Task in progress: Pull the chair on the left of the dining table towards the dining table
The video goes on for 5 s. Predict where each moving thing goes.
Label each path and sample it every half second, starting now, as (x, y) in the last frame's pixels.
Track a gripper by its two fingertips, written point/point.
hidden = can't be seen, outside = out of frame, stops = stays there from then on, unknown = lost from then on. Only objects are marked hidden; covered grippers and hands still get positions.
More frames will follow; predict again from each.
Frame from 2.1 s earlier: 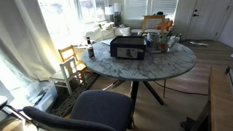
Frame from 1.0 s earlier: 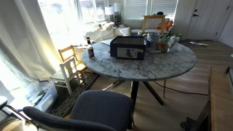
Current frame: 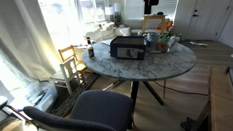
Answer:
gripper: (148, 14)/(153, 6) (138, 20)/(142, 13) (130, 25)/(132, 19) (110, 51)/(104, 57) (103, 67)/(91, 85) (99, 65)/(87, 82) (88, 80)/(78, 104) (66, 91)/(51, 117) (60, 99)/(44, 125) (66, 99)/(49, 124) (70, 108)/outside

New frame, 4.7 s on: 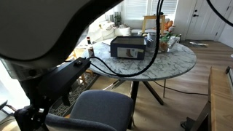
dark grey upholstered chair: (87, 114) (87, 114) (87, 114) (91, 112) (94, 111) (101, 106) (107, 101) (114, 97) (119, 95) stops
gripper: (67, 105)/(47, 129) (78, 109)/outside (82, 115)/(73, 130) (80, 121)/(74, 129) (84, 113)/(78, 119) (91, 98)/(86, 103) (99, 90)/(95, 94) (109, 83)/(105, 86) (119, 80)/(114, 84) (129, 70)/(117, 80) (121, 47)/(109, 56)

